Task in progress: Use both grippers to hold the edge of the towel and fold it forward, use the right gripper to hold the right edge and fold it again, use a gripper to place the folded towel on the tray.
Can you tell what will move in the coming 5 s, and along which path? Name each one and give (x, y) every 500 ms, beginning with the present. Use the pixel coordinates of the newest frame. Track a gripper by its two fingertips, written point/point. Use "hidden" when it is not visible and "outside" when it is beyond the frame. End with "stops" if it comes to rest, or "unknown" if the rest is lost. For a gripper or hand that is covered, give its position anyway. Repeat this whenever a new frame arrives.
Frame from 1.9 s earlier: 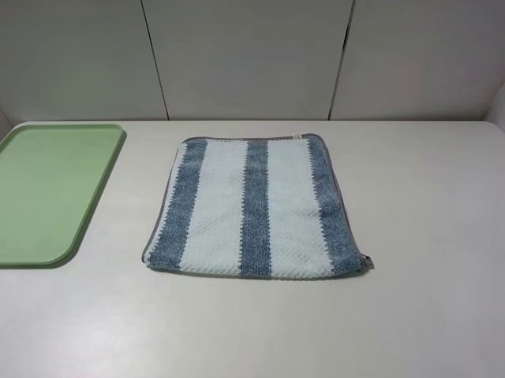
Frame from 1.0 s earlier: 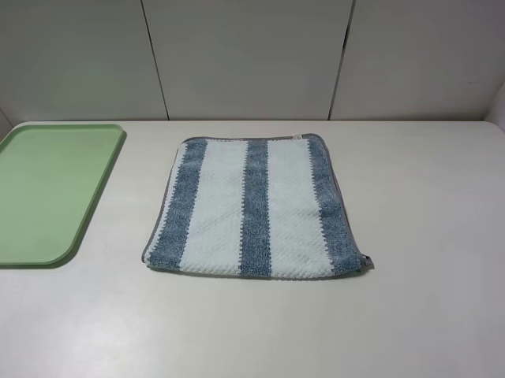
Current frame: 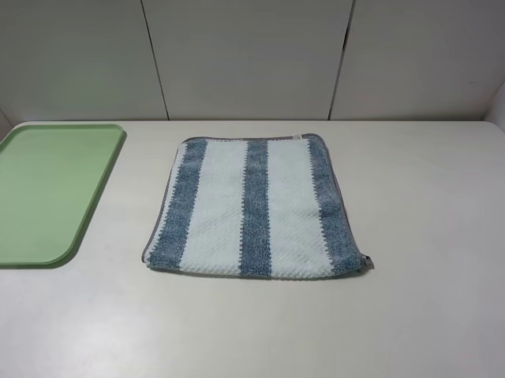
left gripper: outside outside outside outside outside (82, 321)/(84, 217) (98, 320)/(104, 219) (126, 315)/(138, 221) (148, 289)/(155, 207) (150, 282)/(156, 203) (149, 292)/(156, 215)
right gripper: outside outside outside outside outside (359, 205)/(392, 167) (355, 214)/(381, 166) (351, 229)/(364, 167) (351, 245)/(350, 182) (342, 258)/(335, 196) (327, 268)/(321, 208)

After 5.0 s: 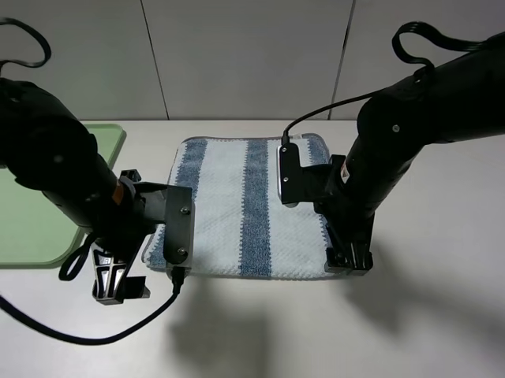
left gripper: (149, 293)/(156, 216) (150, 291)/(158, 214) (153, 289)/(159, 213) (155, 287)/(161, 212) (157, 290)/(162, 216) (162, 291)/(169, 222) (166, 293)/(175, 228) (171, 291)/(180, 235) (174, 277)/(179, 248) (176, 266)/(178, 258) (176, 265)/(178, 258)
right gripper: (326, 269)/(320, 209) (340, 293)/(332, 230) (342, 298)/(334, 235) (342, 299)/(333, 237) (342, 304)/(333, 242) (341, 305)/(332, 243) (339, 306)/(332, 245) (336, 304)/(331, 248) (330, 289)/(327, 260) (324, 276)/(323, 269) (323, 272)/(323, 266)

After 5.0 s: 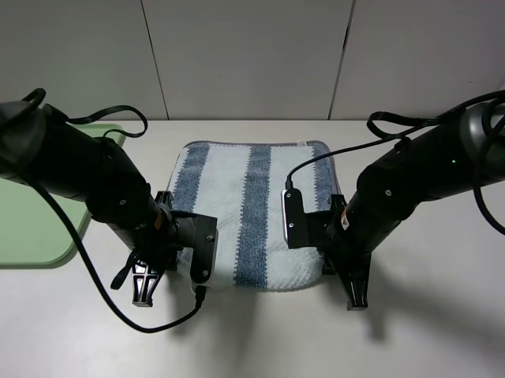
blue and white striped towel: (254, 217) (255, 214) (257, 213) (258, 222) (260, 230) (249, 242) (249, 235) (245, 228) (243, 227) stops
left gripper: (176, 265)/(178, 258) (173, 257)/(174, 249) (169, 248)/(170, 240) (163, 257)/(164, 249) (156, 266)/(158, 258) (127, 270)/(128, 262) (126, 266)/(128, 259) (119, 233)/(121, 226) (133, 221)/(134, 213) (142, 212)/(144, 206) (152, 205)/(152, 198)
right gripper: (323, 272)/(323, 266) (328, 271)/(327, 264) (338, 269)/(337, 261) (348, 274)/(348, 267) (359, 280)/(358, 272) (352, 304)/(351, 295) (348, 271)/(347, 263) (338, 233)/(338, 226) (330, 216)/(330, 210) (324, 209)/(325, 203) (318, 203)/(319, 197)

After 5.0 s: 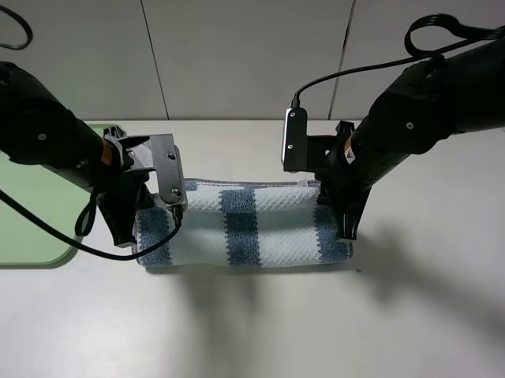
blue and white striped towel: (244, 224) (246, 217) (247, 214) (249, 216) stops
left gripper: (152, 204)/(153, 198) (158, 192)/(159, 186) (163, 183)/(162, 178) (170, 184)/(163, 163) (173, 191)/(156, 143) (159, 193)/(137, 145) (146, 169)/(120, 131) (128, 141)/(97, 114) (127, 149)/(99, 123) (128, 152)/(99, 126) (127, 159)/(99, 130)
right gripper: (318, 202)/(319, 196) (320, 191)/(320, 185) (320, 186)/(321, 180) (319, 195)/(323, 174) (314, 206)/(325, 164) (313, 198)/(345, 162) (313, 195)/(365, 167) (324, 188)/(380, 181) (322, 186)/(377, 179) (321, 186)/(377, 180) (320, 188)/(376, 183)

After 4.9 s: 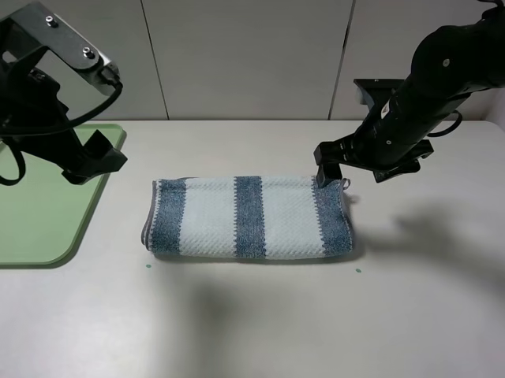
blue and white striped towel: (249, 218) (249, 218) (249, 218) (249, 218) (249, 218) (254, 217) (258, 217) (266, 217) (288, 221) (312, 221) (335, 216)
left gripper: (127, 159)/(99, 131) (128, 158)/(100, 129) (132, 156)/(102, 126) (136, 155)/(105, 124) (140, 153)/(108, 121) stops
right gripper: (320, 187)/(376, 182) (319, 190)/(376, 186) (317, 201)/(373, 197) (315, 211)/(370, 208) (313, 222)/(367, 219) (319, 222)/(351, 220) (325, 223)/(335, 221) (334, 222)/(339, 220) (357, 215)/(363, 213) (381, 205)/(387, 203) (401, 190)/(407, 187)

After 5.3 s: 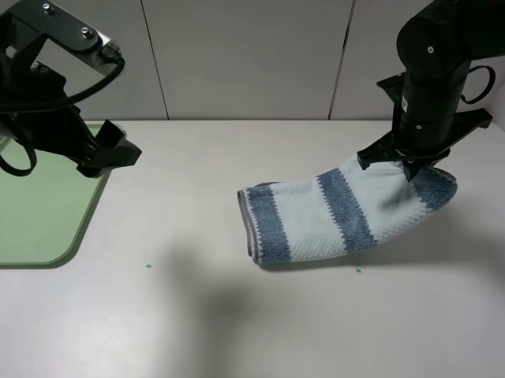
blue and white striped towel: (344, 212) (349, 216) (328, 222) (304, 222) (296, 220) stops
right gripper: (409, 181)/(414, 179) (406, 187)/(411, 184) (365, 196)/(371, 194) (315, 199)/(336, 195) (282, 205)/(341, 196) (265, 173)/(331, 170) (284, 171)/(354, 161) (327, 145)/(405, 130) (374, 159)/(459, 141) (418, 190)/(477, 178) (463, 221)/(495, 215)

